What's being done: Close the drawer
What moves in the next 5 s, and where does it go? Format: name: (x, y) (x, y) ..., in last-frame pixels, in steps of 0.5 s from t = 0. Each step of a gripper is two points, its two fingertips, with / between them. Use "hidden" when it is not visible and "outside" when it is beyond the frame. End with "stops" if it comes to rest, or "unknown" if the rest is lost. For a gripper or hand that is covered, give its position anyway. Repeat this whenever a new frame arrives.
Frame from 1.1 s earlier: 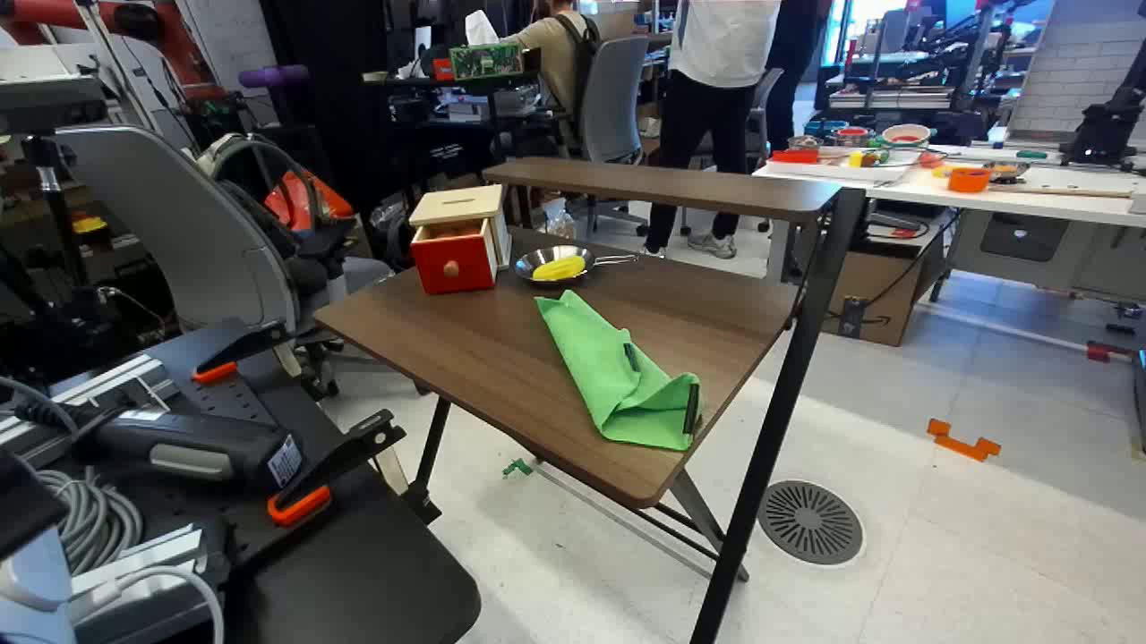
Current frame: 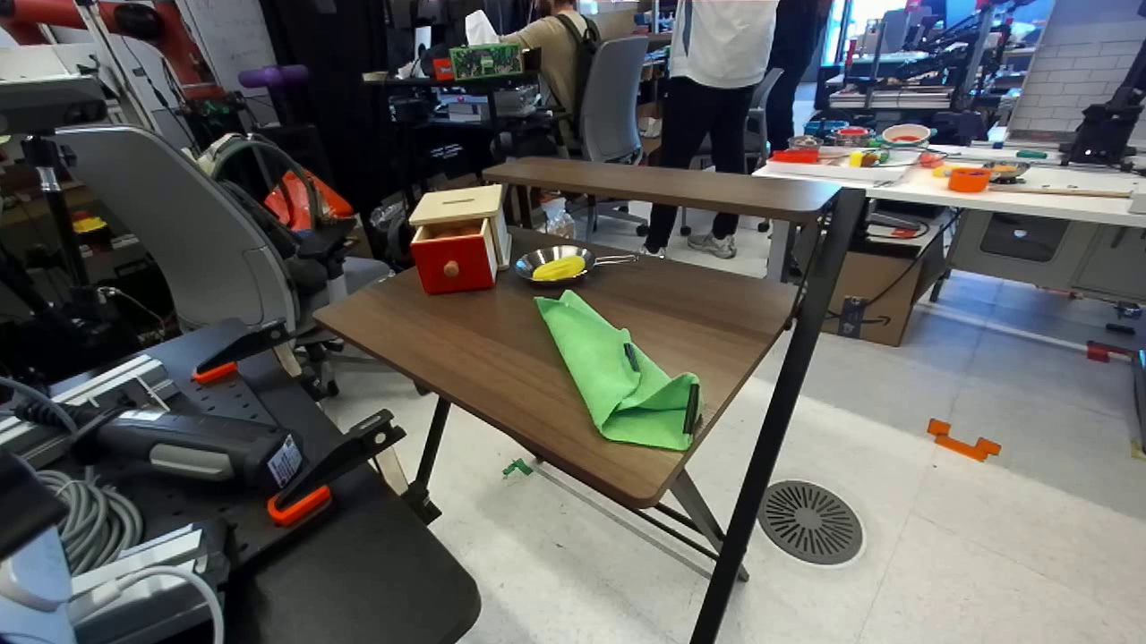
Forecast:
gripper: outside/(334, 12) (430, 102)/(361, 107) (440, 182)/(370, 180) (454, 196)/(388, 195) (463, 227)/(402, 231) (456, 252)/(399, 253) (468, 259)/(412, 260) (474, 259)/(420, 264) (481, 250)/(428, 258) (481, 243)/(428, 252) (484, 241)/(433, 249)

